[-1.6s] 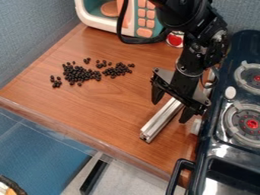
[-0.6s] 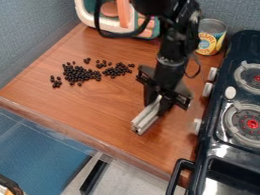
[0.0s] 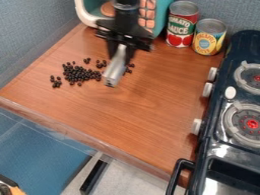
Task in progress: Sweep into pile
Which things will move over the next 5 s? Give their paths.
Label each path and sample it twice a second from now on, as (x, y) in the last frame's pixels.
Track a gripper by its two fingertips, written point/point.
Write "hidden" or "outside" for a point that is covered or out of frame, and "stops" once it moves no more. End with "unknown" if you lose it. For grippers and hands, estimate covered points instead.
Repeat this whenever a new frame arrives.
silver aluminum bar: (120, 59) (58, 59) (26, 67) (34, 74) (40, 73) (40, 79) (40, 84) (45, 84) (59, 83) (62, 81) (75, 78)
black beans: (90, 72) (90, 72) (90, 72) (90, 72) (90, 72) (90, 72) (90, 72) (91, 72) (94, 72) (96, 72) (102, 72)
black robot gripper: (112, 60)/(127, 64) (50, 61)/(66, 63) (18, 70)/(35, 71) (26, 78)/(43, 78) (32, 77)/(49, 76) (31, 83)/(48, 83) (31, 87)/(48, 87) (36, 87)/(53, 87) (50, 87)/(67, 86) (53, 84)/(70, 85) (67, 81)/(84, 82)

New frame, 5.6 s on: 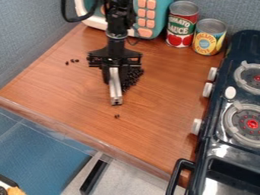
silver aluminum bar: (115, 81) (117, 76) (91, 61) (65, 57) (52, 57) (56, 56) (59, 59) (63, 60) (76, 61) (93, 62) (106, 64)
black beans: (126, 74) (131, 73) (130, 73) (130, 73) (130, 73) (130, 73) (130, 73) (130, 73) (131, 73) (133, 74) (137, 75)
black robot gripper: (106, 83)/(123, 83) (109, 79)/(126, 78) (83, 64)/(99, 65) (56, 58)/(72, 62) (43, 55)/(57, 62) (47, 55)/(61, 62) (49, 57)/(63, 64) (53, 59)/(66, 66) (67, 59)/(80, 67) (84, 60)/(97, 68) (98, 63)/(111, 70)

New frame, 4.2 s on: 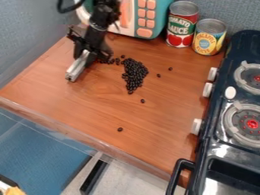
silver aluminum bar: (84, 60) (98, 63) (112, 65) (126, 67) (111, 42) (100, 58) (112, 123) (122, 142) (126, 140) (131, 123) (126, 100)
black beans: (131, 73) (135, 74) (138, 75) (142, 76) stops
black robot gripper: (76, 59)/(89, 66) (90, 61)/(102, 69) (103, 64)/(116, 71) (117, 67)/(130, 74) (102, 42)/(117, 49) (89, 62)/(109, 65) (104, 130)/(122, 125) (116, 150)/(132, 143) (121, 147)/(137, 139) (128, 129)/(143, 120) (124, 106)/(136, 98)

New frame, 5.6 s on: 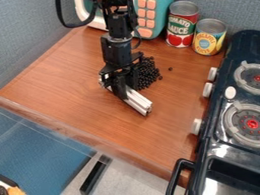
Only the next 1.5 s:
silver aluminum bar: (124, 93) (122, 74) (109, 36) (76, 56)
black robot gripper: (122, 99)/(135, 91) (120, 80)/(133, 72) (104, 42)/(118, 34) (69, 59)/(84, 58)

